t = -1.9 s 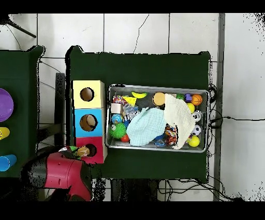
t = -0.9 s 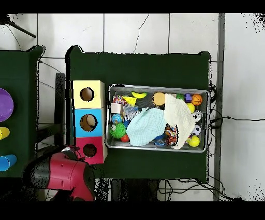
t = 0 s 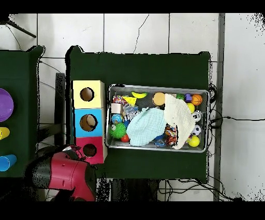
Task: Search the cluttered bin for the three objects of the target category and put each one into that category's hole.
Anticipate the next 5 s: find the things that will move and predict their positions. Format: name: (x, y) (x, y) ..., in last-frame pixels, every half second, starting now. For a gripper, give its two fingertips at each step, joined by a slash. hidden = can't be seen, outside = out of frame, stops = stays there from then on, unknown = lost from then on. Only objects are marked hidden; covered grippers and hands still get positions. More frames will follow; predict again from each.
gripper: (82, 149)/(87, 156) (91, 144)/(95, 152) (107, 134)/(111, 142) (120, 123)/(123, 132) (129, 110)/(132, 118) (139, 98)/(142, 107) (146, 89)/(150, 97) (148, 83)/(152, 91) (149, 87)/(153, 94) (150, 87)/(155, 94) (152, 86)/(157, 93)

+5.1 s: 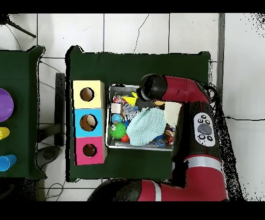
gripper: (154, 87)/(158, 93) (156, 90)/(161, 97) (155, 94)/(160, 100) (152, 94)/(157, 100) (152, 94)/(157, 99) (153, 93)/(158, 99) (153, 92)/(157, 98) (153, 92)/(157, 98) (152, 94)/(157, 100) (151, 104)/(157, 109) (151, 105)/(157, 110)

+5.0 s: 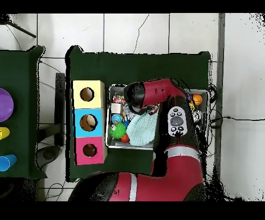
gripper: (151, 105)/(157, 110) (152, 99)/(157, 104) (153, 94)/(159, 99) (152, 96)/(157, 101) (150, 99)/(156, 104) (150, 99)/(156, 103) (156, 97)/(161, 102) (160, 98)/(163, 100) (161, 99)/(161, 99) stops

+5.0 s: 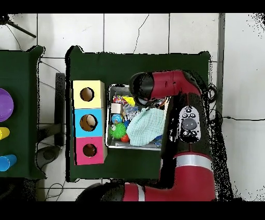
gripper: (160, 99)/(160, 99) (159, 94)/(159, 94) (153, 94)/(159, 99) (152, 96)/(158, 102) (152, 97)/(158, 103) (149, 97)/(155, 102) (148, 98)/(154, 103) (154, 95)/(160, 100) (161, 92)/(168, 96) (159, 92)/(165, 96) (154, 93)/(161, 97)

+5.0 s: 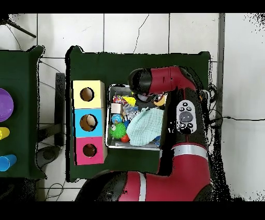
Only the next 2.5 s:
gripper: (154, 93)/(161, 97) (152, 97)/(159, 101) (151, 100)/(157, 104) (153, 101)/(159, 105) (160, 102)/(166, 106) (162, 102)/(169, 105)

